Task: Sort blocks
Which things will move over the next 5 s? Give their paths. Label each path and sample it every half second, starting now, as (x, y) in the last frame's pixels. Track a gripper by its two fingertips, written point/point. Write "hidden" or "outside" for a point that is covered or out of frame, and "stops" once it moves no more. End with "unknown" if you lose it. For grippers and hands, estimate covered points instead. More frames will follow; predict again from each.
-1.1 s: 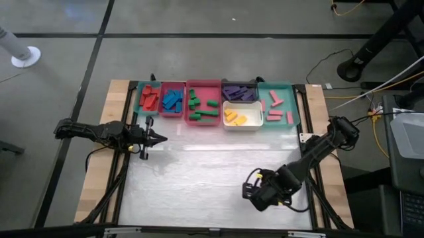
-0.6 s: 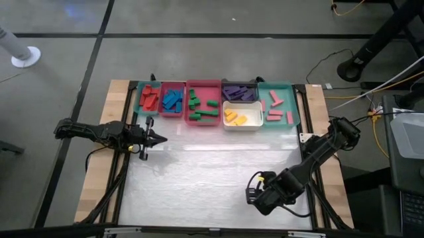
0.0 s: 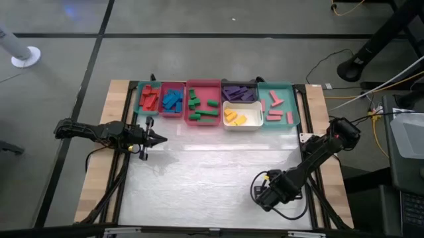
robot's left gripper: (168, 140)/(168, 140) (169, 141)/(169, 141) (171, 143)/(171, 143) (169, 140)/(169, 140) (165, 134)/(165, 134) (165, 129)/(165, 129) (166, 130)/(166, 130) stops
robot's right gripper: (268, 198)/(282, 198) (268, 200)/(280, 199) (267, 202)/(277, 201) (239, 186)/(244, 187) (224, 138)/(228, 140) (223, 119)/(227, 119) (229, 114)/(235, 113) (230, 122)/(235, 120) (247, 125)/(250, 118) (255, 134)/(257, 129) (263, 129)/(265, 127)

